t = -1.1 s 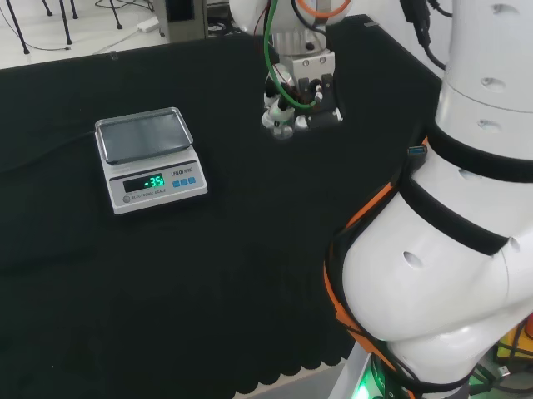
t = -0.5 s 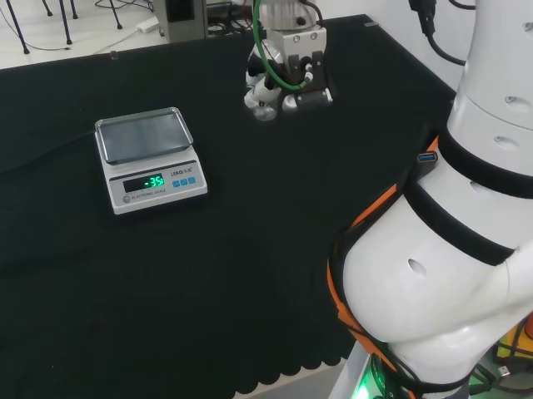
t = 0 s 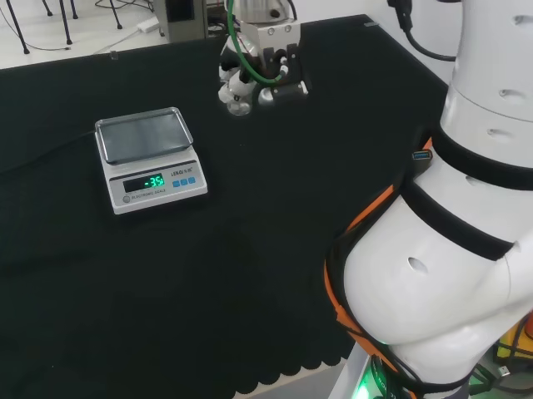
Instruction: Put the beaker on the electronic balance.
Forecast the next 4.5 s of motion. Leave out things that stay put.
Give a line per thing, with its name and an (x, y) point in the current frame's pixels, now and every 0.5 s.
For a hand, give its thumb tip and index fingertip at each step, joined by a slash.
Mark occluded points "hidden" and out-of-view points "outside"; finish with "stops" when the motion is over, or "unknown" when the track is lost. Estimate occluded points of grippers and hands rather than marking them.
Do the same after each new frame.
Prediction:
small clear glass beaker: (238, 104) (210, 103) (182, 103) (158, 109) (149, 118) (151, 128) (156, 132) stops
white robot hand: (226, 98)/(240, 91) (197, 98)/(211, 91) (169, 98)/(183, 91) (145, 105)/(159, 97) (136, 114)/(150, 106) (138, 123)/(152, 115) (143, 126)/(157, 119) (140, 130)/(156, 118) (137, 133)/(154, 118) (135, 136)/(153, 117)

